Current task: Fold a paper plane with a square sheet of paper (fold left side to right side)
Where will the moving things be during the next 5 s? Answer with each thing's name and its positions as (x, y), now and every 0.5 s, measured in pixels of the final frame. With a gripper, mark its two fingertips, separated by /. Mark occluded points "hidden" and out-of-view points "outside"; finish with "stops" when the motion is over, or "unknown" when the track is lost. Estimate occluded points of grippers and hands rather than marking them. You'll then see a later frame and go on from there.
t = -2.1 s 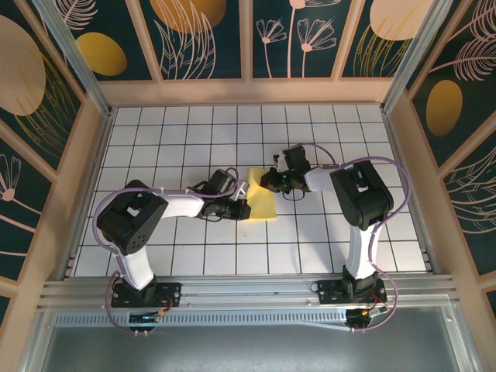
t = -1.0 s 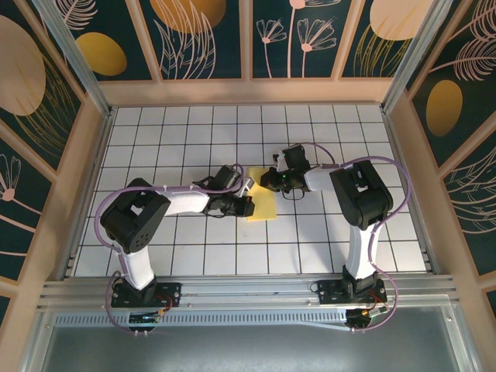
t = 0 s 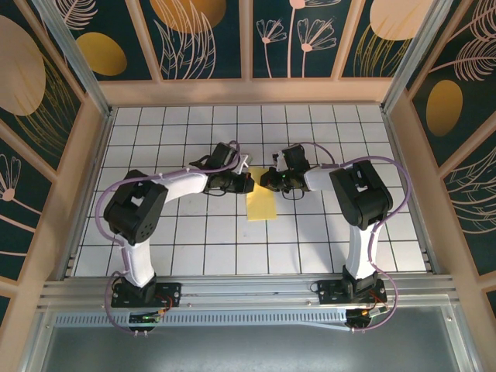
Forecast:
robot's left gripper: (252, 187)/(253, 187) (250, 193)/(250, 193) (250, 193)/(250, 193) (250, 193)/(250, 193) (253, 186)/(253, 186) (254, 184)/(254, 184) (252, 185)/(253, 185) (248, 180)/(249, 180) (240, 167)/(241, 167) (244, 177)/(244, 177) (252, 193)/(253, 193)
robot's right gripper: (260, 185)/(260, 185) (260, 184)/(260, 184) (260, 174)/(263, 175) (258, 201)/(259, 201) (261, 204)/(261, 205) stops

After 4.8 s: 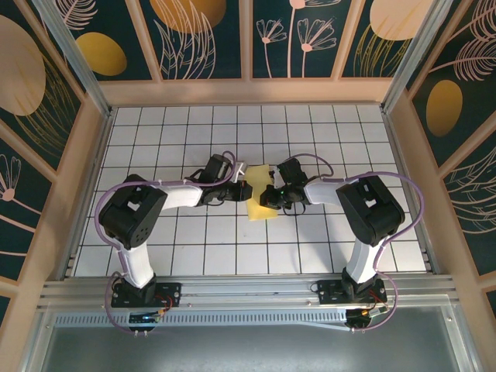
robot's left gripper: (252, 193)/(252, 193) (255, 189)/(255, 189) (253, 190)/(254, 190) (251, 186)/(251, 186) (244, 170)/(245, 170) (239, 164)/(240, 164) (246, 177)/(246, 177) (248, 188)/(249, 188) stops
robot's right gripper: (261, 204)/(261, 205) (261, 205)/(261, 205) (261, 204)/(262, 204) (261, 205)/(262, 205) (261, 205)/(262, 205) (261, 204)/(261, 205) (261, 204)/(261, 204) (261, 204)/(261, 204) (260, 201)/(263, 202) (274, 206)/(280, 209) (272, 210)/(278, 213)

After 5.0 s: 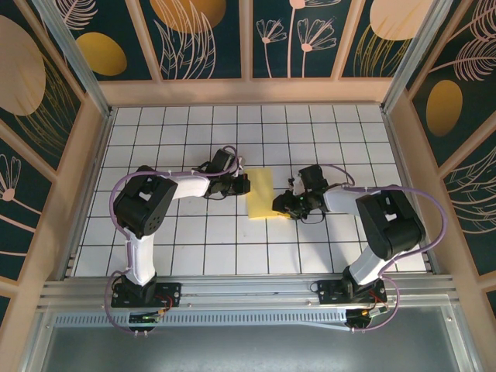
robot's left gripper: (248, 188)/(248, 188) (248, 188)/(248, 188) (248, 188)/(248, 188) (247, 188)/(249, 188) (238, 176)/(247, 178) (262, 199)/(274, 207) (269, 201)/(280, 212) (273, 205)/(273, 205) (274, 209)/(275, 209) (272, 206)/(272, 206) (270, 203)/(270, 203)
robot's right gripper: (272, 210)/(278, 213) (268, 207)/(273, 210) (269, 200)/(273, 203) (272, 193)/(272, 193) (272, 193)/(272, 193) (272, 192)/(272, 193) (272, 191)/(272, 192) (273, 191)/(273, 191) (287, 172)/(291, 175) (283, 206)/(284, 206) (275, 216)/(275, 216)

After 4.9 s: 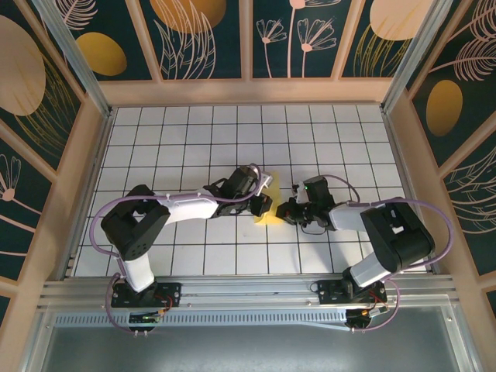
robot's left gripper: (270, 203)/(270, 203) (264, 206)/(264, 206) (260, 205)/(260, 205) (259, 204)/(259, 204) (261, 199)/(261, 199) (258, 199)/(259, 199) (257, 200)/(258, 200) stops

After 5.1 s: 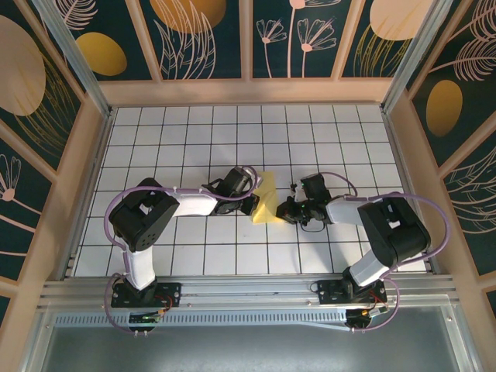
robot's left gripper: (255, 202)/(256, 202) (255, 202)/(256, 202) (255, 202)/(256, 202) (255, 202)/(256, 202) (255, 202)/(255, 202) (250, 189)/(256, 192) (257, 209)/(258, 209) (262, 216)/(262, 216) stops
robot's right gripper: (275, 216)/(276, 216) (269, 200)/(269, 200) (264, 200)/(264, 200) (264, 202)/(264, 202) stops

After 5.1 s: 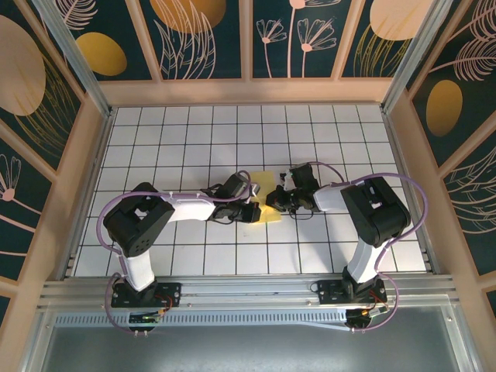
robot's right gripper: (265, 204)/(265, 204) (265, 204)/(265, 204) (261, 203)/(261, 203) (262, 206)/(262, 206) (269, 199)/(270, 199) (281, 190)/(281, 190) (263, 205)/(263, 205) (260, 209)/(261, 209) stops

